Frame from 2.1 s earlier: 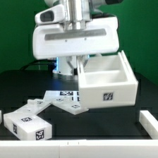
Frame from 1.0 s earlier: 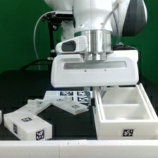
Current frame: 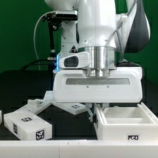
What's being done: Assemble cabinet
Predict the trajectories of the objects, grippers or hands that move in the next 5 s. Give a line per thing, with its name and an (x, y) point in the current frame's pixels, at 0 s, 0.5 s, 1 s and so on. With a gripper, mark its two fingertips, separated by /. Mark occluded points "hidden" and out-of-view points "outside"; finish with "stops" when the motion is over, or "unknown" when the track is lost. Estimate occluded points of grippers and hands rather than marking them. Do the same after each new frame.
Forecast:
gripper: (97, 122)/(98, 122) (97, 122)/(98, 122) (95, 122)/(100, 122) (91, 110)/(122, 109) (88, 86)/(121, 84) (78, 92)/(110, 90) (73, 94)/(102, 91) (68, 93)/(99, 92) (60, 93)/(82, 96) (59, 94)/(80, 97) (54, 100)/(72, 106)

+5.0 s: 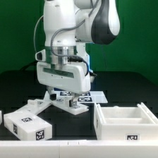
white cabinet door with handle: (69, 105) (70, 105) (83, 102) (99, 99) (111, 96) (122, 94) (133, 92) (132, 89) (128, 85) (120, 86) (113, 88)
gripper: (54, 100)/(72, 106) (57, 101)/(68, 105) (73, 101)/(74, 101) (96, 95)/(97, 96) (98, 95)/(99, 95) (117, 91)/(118, 92) (128, 87)/(129, 88) (124, 82)/(124, 83) (123, 80)/(123, 81) (115, 81)/(115, 82) (108, 84)/(108, 84)

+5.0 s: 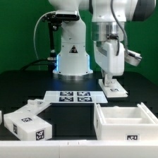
white cabinet door with handle: (113, 88) (113, 92) (119, 94) (121, 95) (122, 96) (125, 99) (128, 103) (129, 104) (134, 111) (137, 115) (137, 114)
gripper: (108, 84)/(108, 84) (107, 87)/(107, 87) (112, 90)/(113, 91) (118, 90)/(118, 91) (115, 92)/(115, 93) (121, 94)/(121, 94) (123, 98)/(124, 99) (124, 99)/(125, 100) (128, 105)/(129, 106) (131, 110)/(132, 111) (130, 109)/(133, 113)

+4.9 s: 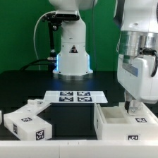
gripper: (131, 110)/(132, 111) (123, 87)/(132, 91) (110, 80)/(120, 84) (86, 83)/(95, 85) (71, 85)/(73, 86) (60, 88)/(52, 89) (46, 77)/(33, 72) (45, 81)/(32, 77) (48, 70)/(34, 62) (43, 98)/(32, 101) (48, 103)/(38, 112)

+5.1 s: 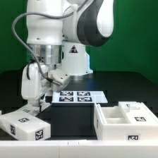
white cabinet door with handle: (33, 108) (33, 108) (32, 108) (31, 109) (35, 107) (45, 104) (53, 101) (68, 95) (73, 91) (79, 89) (86, 89)
gripper: (48, 103)/(38, 112) (43, 100)/(31, 108) (40, 102)/(26, 111) (38, 104)/(27, 111) (34, 107)/(32, 108) (48, 99)/(48, 100) (61, 97)/(63, 97) (66, 93)/(69, 93) (73, 85)/(76, 85) (81, 84)/(82, 84) (81, 83)/(82, 83)

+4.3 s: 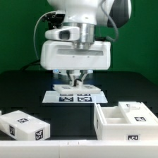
white cabinet door with handle: (77, 89) (84, 89) (90, 90) (93, 89) (83, 86) (81, 86) (89, 88) (96, 91) (104, 91) (112, 92) (102, 93)
gripper: (73, 86)/(75, 86) (82, 83)/(83, 83) (91, 86)/(91, 85) (89, 86)/(89, 85) (78, 82)/(78, 81) (83, 84)/(83, 84) (79, 85)/(79, 85) (93, 88)/(93, 88) (99, 88)/(99, 88) (111, 89)/(111, 88) (96, 90)/(96, 89)

